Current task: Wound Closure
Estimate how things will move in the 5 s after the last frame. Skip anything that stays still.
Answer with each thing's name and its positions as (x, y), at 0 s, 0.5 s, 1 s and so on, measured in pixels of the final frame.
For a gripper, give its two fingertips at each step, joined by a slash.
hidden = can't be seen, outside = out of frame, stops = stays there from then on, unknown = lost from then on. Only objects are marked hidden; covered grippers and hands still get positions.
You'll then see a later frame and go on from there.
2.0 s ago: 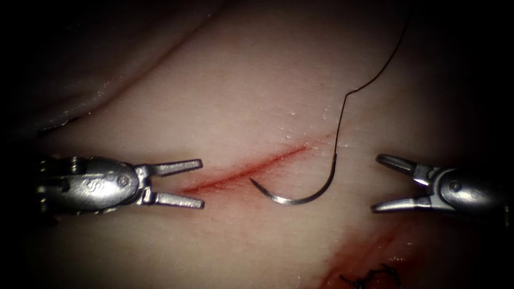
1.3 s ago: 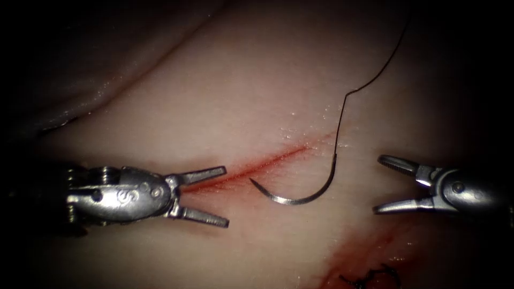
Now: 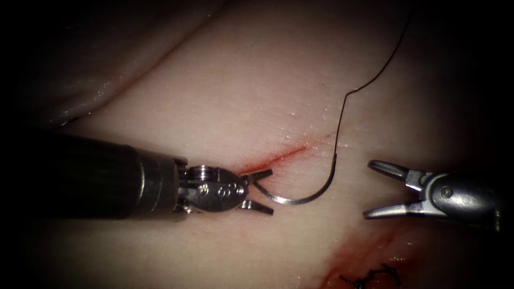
curved suture needle: (304, 189) (301, 179) (298, 170) (298, 163) (306, 165) (308, 166) (310, 169) (314, 171) (320, 171) (320, 173) (311, 180)
black suture thread: (367, 83) (341, 68) (315, 53) (296, 41) (299, 42) (299, 42) (303, 44) (310, 46) (317, 47) (316, 50) (310, 55)
left gripper: (271, 172)/(273, 213) (272, 177)/(273, 206) (273, 182)/(273, 200) (274, 187)/(274, 196) (277, 191)/(277, 201) (278, 192)/(278, 201) (280, 195)/(281, 204) (279, 191)/(281, 211) (273, 177)/(278, 225) (266, 170)/(275, 235) (266, 169)/(278, 237)
right gripper: (369, 164)/(364, 215) (367, 169)/(362, 210) (365, 174)/(361, 205) (363, 176)/(360, 194) (361, 165)/(354, 178) (357, 157)/(336, 185) (341, 144)/(315, 172) (329, 133)/(306, 156) (329, 127)/(316, 139) (322, 126)/(315, 136) (307, 130)/(302, 145)

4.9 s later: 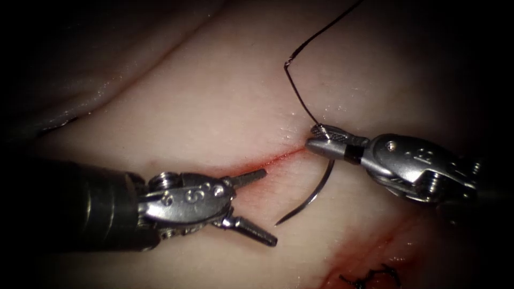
curved suture needle: (316, 178) (294, 189) (301, 176) (304, 174) (305, 174) (304, 175) (304, 176) (304, 173) (304, 173) (308, 173) (301, 175)
black suture thread: (308, 54) (320, 58) (342, 56) (356, 58) (365, 59) (365, 61) (365, 62) (366, 61) (366, 61) (362, 57) (358, 60)
left gripper: (265, 173)/(276, 242) (269, 156)/(284, 214) (273, 169)/(275, 222) (281, 182)/(281, 208) (284, 190)/(284, 200) (284, 188)/(283, 197) (283, 188)/(282, 197) (278, 189)/(276, 199) (278, 189)/(276, 199) (287, 189)/(286, 200) (286, 172)/(284, 208)
right gripper: (312, 129)/(307, 144) (289, 133)/(285, 151) (296, 121)/(293, 140) (301, 119)/(297, 138) (303, 119)/(298, 139) (302, 118)/(298, 139) (301, 119)/(297, 140) (302, 116)/(298, 136) (302, 116)/(298, 137) (307, 116)/(302, 137) (299, 117)/(295, 138)

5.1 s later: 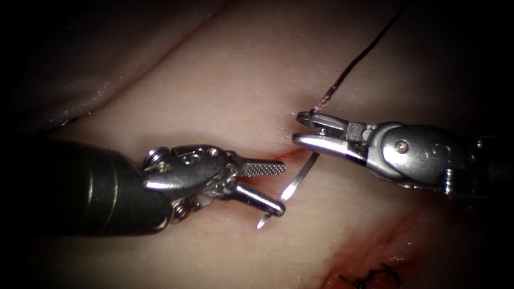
curved suture needle: (299, 176) (284, 176) (284, 176) (284, 175) (284, 175) (285, 166) (287, 158) (289, 153) (284, 153) (266, 153) (240, 158)
black suture thread: (357, 61) (363, 73) (352, 94) (341, 114) (329, 135) (340, 144) (351, 152) (361, 149) (361, 145) (346, 150) (315, 177)
left gripper: (285, 168)/(284, 210) (289, 169)/(292, 214) (294, 172)/(296, 204) (299, 174)/(300, 194) (304, 176)/(304, 185) (305, 165)/(305, 173) (306, 154)/(306, 162) (308, 150)/(308, 158) (291, 154)/(299, 177) (247, 163)/(273, 221) (227, 200)/(262, 260)
right gripper: (297, 117)/(293, 138) (283, 119)/(279, 141) (280, 120)/(276, 146) (277, 120)/(272, 151) (275, 121)/(268, 156) (281, 111)/(272, 145) (288, 100)/(276, 134) (291, 97)/(280, 125) (282, 101)/(274, 122) (258, 105)/(253, 125) (222, 120)/(222, 140)

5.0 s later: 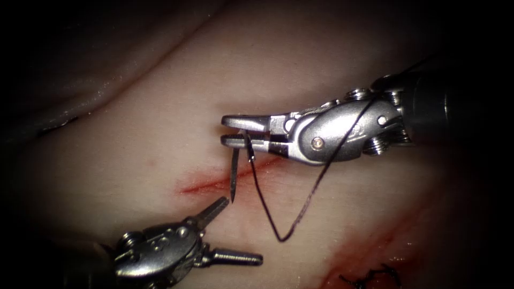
curved suture needle: (240, 158) (226, 152) (222, 140) (214, 132) (213, 137) (214, 132) (214, 135) (208, 137) (206, 142) (213, 159) (214, 172)
black suture thread: (315, 177) (296, 163) (285, 149) (275, 137) (275, 135) (276, 132) (275, 133) (268, 133) (267, 136) (280, 145) (281, 152)
left gripper: (227, 200)/(262, 260) (253, 227)/(255, 238) (247, 215)/(249, 222) (244, 216)/(246, 222) (244, 218)/(246, 224) (244, 218)/(246, 224) (244, 216)/(247, 222) (243, 216)/(245, 222) (242, 216)/(244, 223) (229, 215)/(230, 223) (222, 215)/(223, 222)
right gripper: (222, 120)/(222, 140) (206, 117)/(206, 134) (202, 108)/(202, 124) (195, 102)/(196, 116) (194, 110)/(194, 124) (195, 103)/(197, 117) (194, 106)/(195, 120) (189, 109)/(190, 123) (188, 114)/(189, 128) (194, 135)/(196, 147) (195, 151)/(197, 162)

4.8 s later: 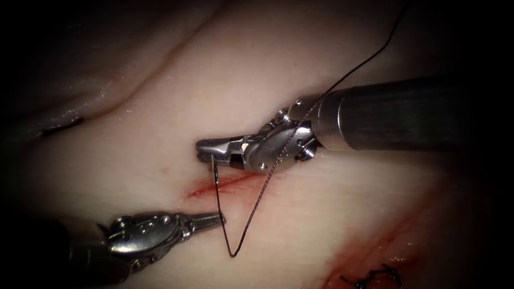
curved suture needle: (215, 168) (212, 176) (215, 179) (218, 174) (215, 167) (212, 161) (210, 164) (209, 168) (206, 171) (209, 174) (213, 177)
black suture thread: (285, 149) (276, 156) (295, 150) (329, 133) (339, 121) (340, 109) (337, 95) (327, 80) (303, 65) (296, 63) (295, 66)
left gripper: (224, 215)/(225, 222) (220, 214)/(221, 221) (218, 214)/(219, 221) (219, 210)/(221, 217) (222, 210)/(224, 216) (225, 215)/(227, 222) (225, 220)/(227, 226) (225, 224)/(226, 229) (226, 226)/(226, 230) (226, 229)/(226, 233) (226, 231)/(226, 235)
right gripper: (197, 145)/(198, 157) (194, 157)/(196, 168) (197, 161)/(199, 173) (202, 155)/(203, 167) (199, 147)/(200, 160) (196, 136)/(196, 149) (194, 131)/(193, 144) (189, 131)/(188, 143) (176, 136)/(175, 147) (179, 143)/(177, 153) (184, 148)/(181, 158)

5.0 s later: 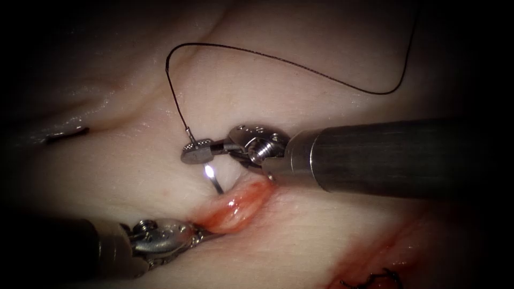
curved suture needle: (213, 177) (218, 186) (219, 196) (220, 206) (222, 199) (223, 190) (223, 184) (227, 183) (238, 204) (233, 194) (231, 190)
black suture thread: (295, 66) (301, 70) (296, 77) (292, 83) (301, 84) (312, 87) (314, 84) (314, 84) (312, 96) (308, 90) (307, 87)
left gripper: (226, 231)/(226, 235) (225, 234)/(225, 238) (224, 232)/(224, 236) (222, 230)/(222, 235) (220, 224)/(221, 230) (220, 219)/(221, 226) (220, 219)/(222, 226) (221, 220)/(223, 226) (222, 221)/(224, 227) (222, 222)/(224, 228) (226, 210)/(237, 229)
right gripper: (184, 149)/(181, 158) (191, 156)/(189, 165) (194, 171)/(191, 181) (197, 187)/(193, 197) (196, 172)/(192, 191) (195, 149)/(190, 183) (192, 135)/(189, 161) (197, 138)/(194, 149) (209, 162)/(203, 172) (211, 153)/(198, 180) (241, 123)/(228, 150)

